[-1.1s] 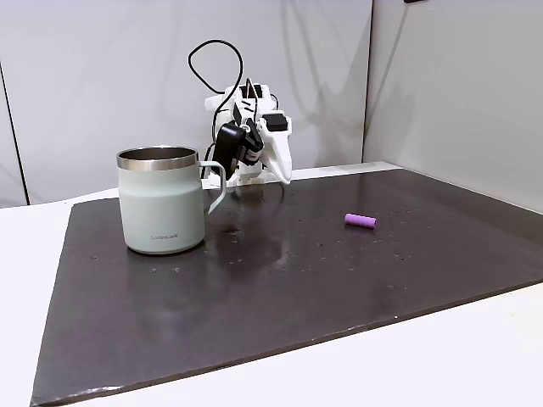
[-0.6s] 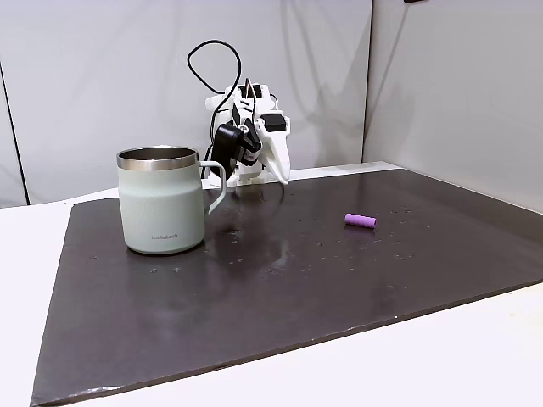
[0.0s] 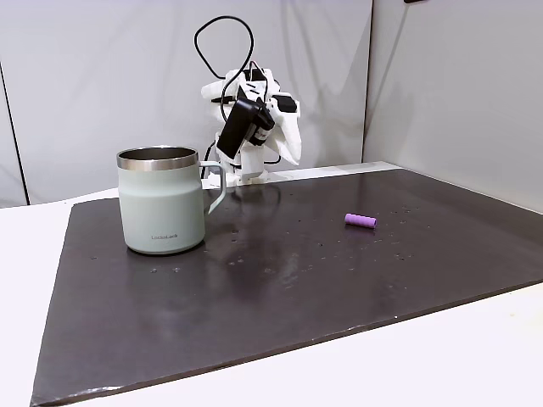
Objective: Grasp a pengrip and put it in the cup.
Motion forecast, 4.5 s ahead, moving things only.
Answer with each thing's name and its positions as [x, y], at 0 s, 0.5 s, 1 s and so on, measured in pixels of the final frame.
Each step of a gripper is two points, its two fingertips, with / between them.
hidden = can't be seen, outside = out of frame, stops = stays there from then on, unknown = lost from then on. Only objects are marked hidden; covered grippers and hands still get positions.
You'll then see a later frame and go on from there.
purple pen grip: [361, 220] [361, 220] [361, 220] [361, 220] [361, 220] [353, 206] [339, 181] [326, 156] [225, 117] [167, 99]
white robot gripper: [298, 165]/[295, 163] [315, 174]/[315, 171] [332, 183]/[335, 179] [341, 196]/[349, 190] [349, 210]/[363, 201] [345, 203]/[359, 194] [334, 183]/[345, 175] [322, 163]/[330, 156] [220, 125]/[230, 119] [160, 106]/[173, 100]

